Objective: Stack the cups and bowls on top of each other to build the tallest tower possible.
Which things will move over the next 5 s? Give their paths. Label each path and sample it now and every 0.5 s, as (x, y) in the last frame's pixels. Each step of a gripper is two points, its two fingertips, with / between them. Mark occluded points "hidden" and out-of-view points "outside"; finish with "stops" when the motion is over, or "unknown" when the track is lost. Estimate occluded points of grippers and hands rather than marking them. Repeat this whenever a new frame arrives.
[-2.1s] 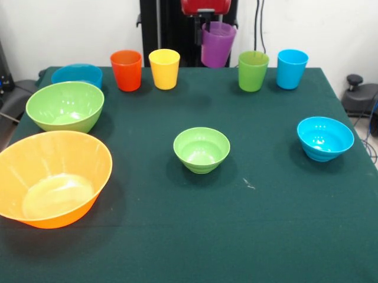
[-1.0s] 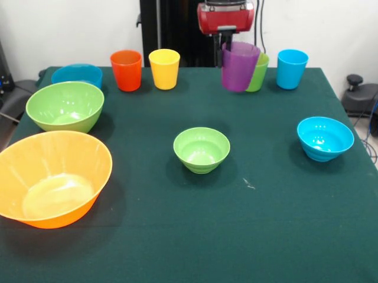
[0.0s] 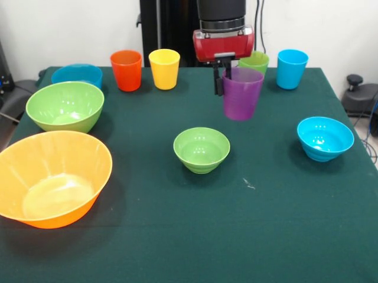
purple cup: (242, 94) (246, 91) (241, 86) (226, 79) (219, 77) (215, 78) (217, 88) (219, 104) (215, 114) (213, 116) (206, 119)
gripper: (226, 95)/(226, 95) (229, 93)/(229, 93) (221, 88)/(221, 88) (206, 80)/(206, 80) (198, 76)/(198, 76) (195, 80)/(195, 80) (198, 89)/(198, 89) (201, 106)/(201, 106) (197, 117)/(197, 117) (196, 119)/(196, 119) (189, 121)/(189, 121)

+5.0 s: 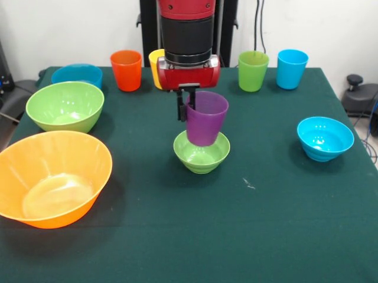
purple cup: (206, 119) (197, 126) (195, 132) (202, 136) (201, 135) (198, 135) (199, 136) (202, 138) stops
gripper: (189, 121)/(189, 121) (176, 125)/(176, 125) (178, 135)/(178, 135) (186, 137)/(186, 137) (185, 137)/(185, 137) (181, 136)/(181, 136) (181, 138)/(181, 138) (185, 140)/(185, 140) stops

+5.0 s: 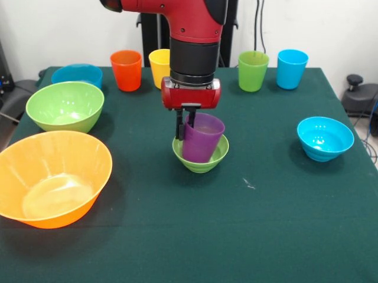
gripper: (186, 140)/(186, 140) (186, 141)/(186, 141) (186, 142)/(186, 142) (186, 141)/(186, 141) (198, 141)/(178, 141) (198, 139)/(178, 139) (199, 127)/(179, 126) (203, 113)/(181, 112) (204, 102)/(182, 101) (215, 92)/(193, 91) (236, 85)/(214, 85)

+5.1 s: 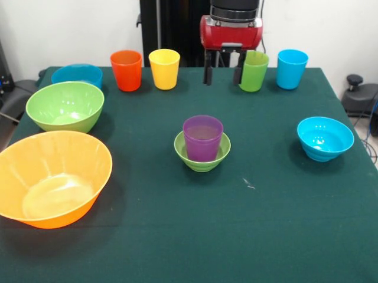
gripper: (235, 85)/(213, 85) (224, 86)/(202, 85) (224, 86)/(203, 85) (224, 85)/(203, 84) (224, 82)/(203, 81) (217, 81)/(196, 81) (213, 81)/(191, 80) (208, 80)/(187, 79) (207, 83)/(185, 82) (204, 85)/(181, 83) (209, 87)/(185, 85)

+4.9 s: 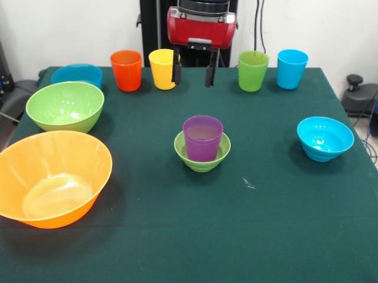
gripper: (206, 86)/(182, 84) (228, 87)/(203, 85) (244, 85)/(219, 83) (223, 98)/(199, 95) (220, 107)/(198, 104) (229, 98)/(206, 95) (228, 68)/(203, 64) (175, 99)/(148, 94) (143, 139)/(117, 134) (161, 138)/(135, 134) (168, 108)/(139, 103)

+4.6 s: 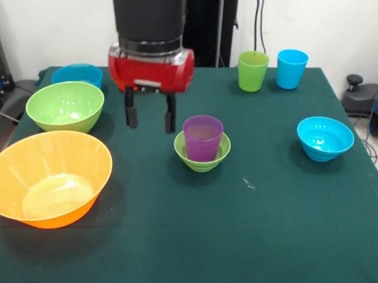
gripper: (168, 129)/(141, 125) (165, 103)/(136, 99) (152, 103)/(124, 98) (165, 106)/(138, 102) (169, 104)/(143, 102) (152, 102)/(128, 100) (149, 102)/(124, 100) (152, 96)/(127, 95) (138, 84)/(115, 83) (125, 82)/(102, 80) (122, 91)/(100, 89)

